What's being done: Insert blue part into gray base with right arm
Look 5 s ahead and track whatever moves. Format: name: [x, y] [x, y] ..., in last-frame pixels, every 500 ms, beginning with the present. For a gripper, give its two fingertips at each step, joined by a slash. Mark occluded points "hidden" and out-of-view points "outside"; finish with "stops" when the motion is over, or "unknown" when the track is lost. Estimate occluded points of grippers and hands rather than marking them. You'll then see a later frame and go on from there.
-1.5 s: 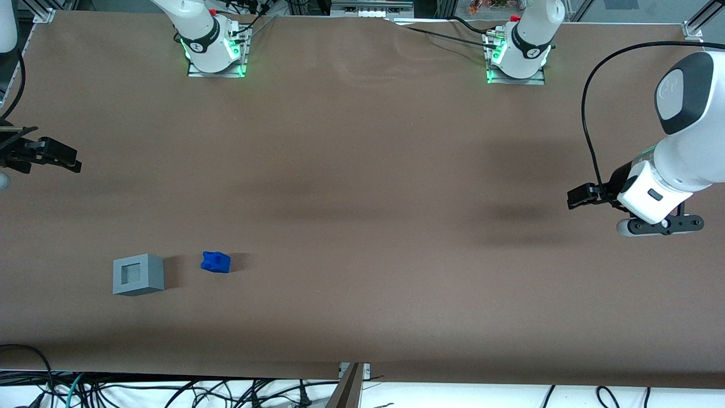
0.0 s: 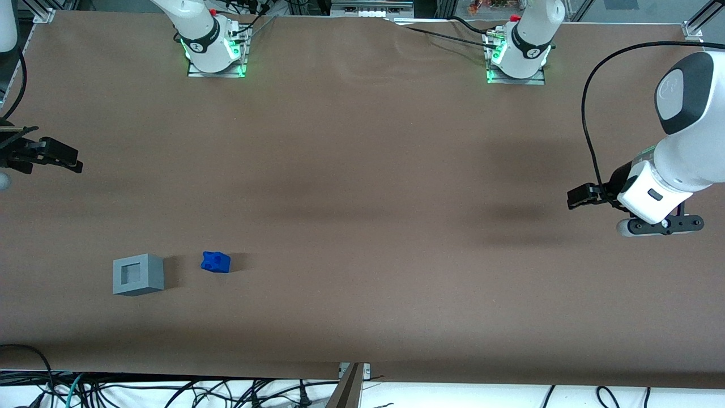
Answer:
blue part: [215, 262] [215, 262] [215, 262] [215, 262] [215, 262] [215, 262] [215, 262] [216, 263] [200, 267] [141, 262] [119, 266]
gripper: [33, 170]/[78, 169] [33, 170]/[79, 169] [49, 179]/[92, 177] [114, 229]/[153, 229] [177, 257]/[210, 259] [187, 259]/[218, 261] [193, 262]/[224, 264] [204, 263]/[224, 264] [193, 265]/[210, 266] [123, 263]/[143, 260] [102, 269]/[122, 264]

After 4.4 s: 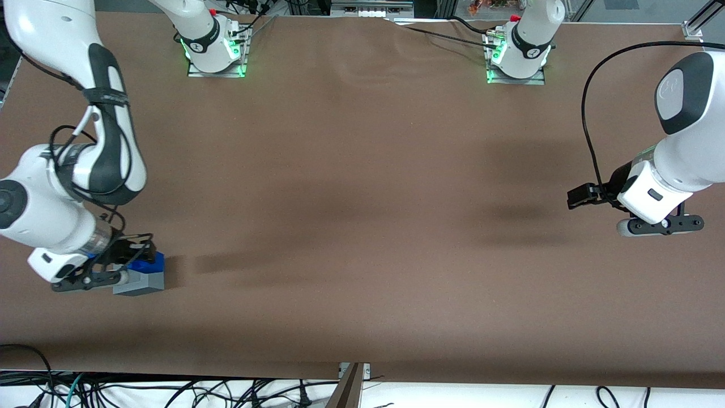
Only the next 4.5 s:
blue part: [147, 262] [118, 264] [121, 272] stops
gripper: [134, 263]/[154, 260] [104, 267]/[123, 262] [107, 273]/[127, 269] [108, 273]/[127, 269] [108, 273]/[126, 269] [96, 278]/[126, 272] [60, 251]/[99, 241] [26, 196]/[68, 185] outside/[40, 173] [17, 164]/[65, 159]

